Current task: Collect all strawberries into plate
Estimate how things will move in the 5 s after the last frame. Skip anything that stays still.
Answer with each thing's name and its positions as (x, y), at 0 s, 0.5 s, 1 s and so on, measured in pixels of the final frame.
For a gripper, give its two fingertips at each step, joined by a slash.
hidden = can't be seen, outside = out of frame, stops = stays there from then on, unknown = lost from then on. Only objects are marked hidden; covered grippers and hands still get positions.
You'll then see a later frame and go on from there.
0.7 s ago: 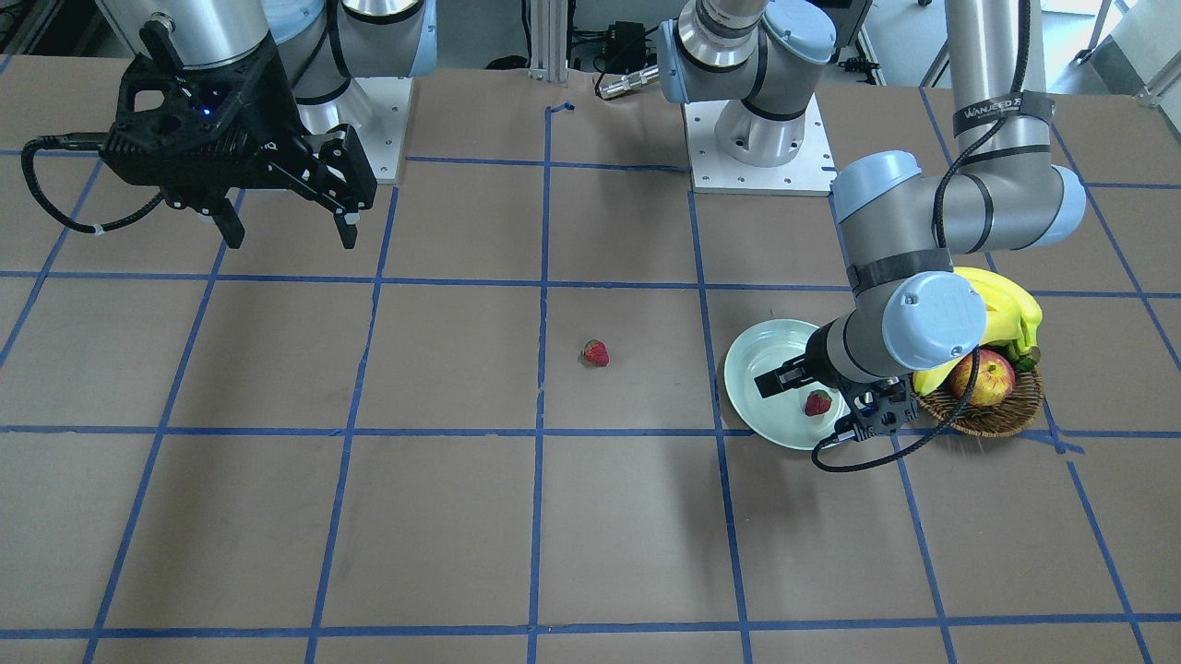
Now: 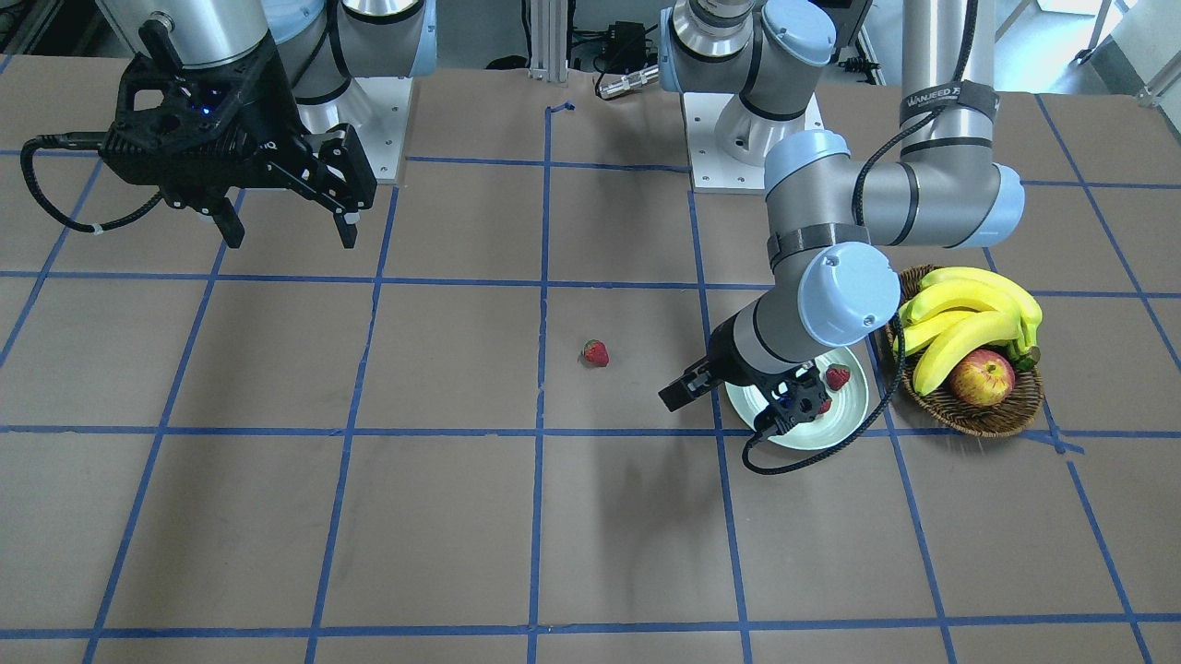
robot's left gripper: (720, 362)/(671, 397) (637, 354)/(598, 398) (621, 341)/(585, 383) (616, 337)/(581, 376) (601, 347)/(583, 367) (598, 355)/(585, 368) (660, 378)/(643, 389) (774, 361)/(753, 368) (789, 373)/(768, 379) (818, 375)/(756, 390) (835, 365)/(766, 381)

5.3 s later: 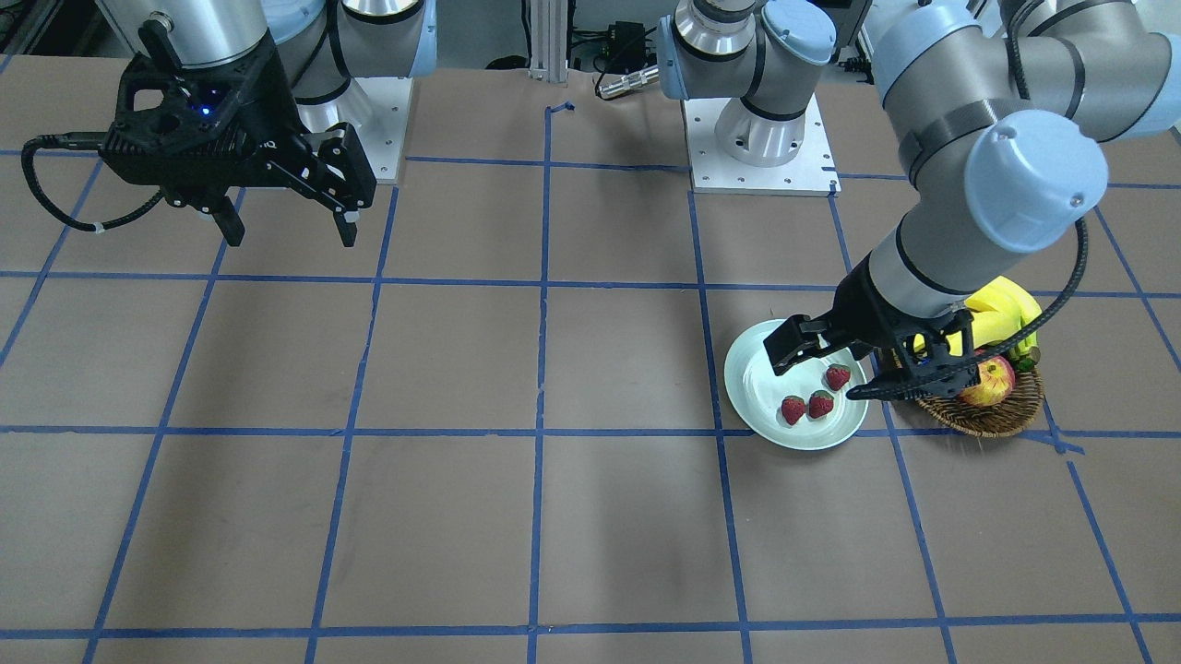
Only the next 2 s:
robot's left gripper: (850, 354)/(778, 369) (919, 313)/(836, 328) (939, 245)/(847, 255) (878, 247)/(784, 244) (856, 249)/(764, 245)

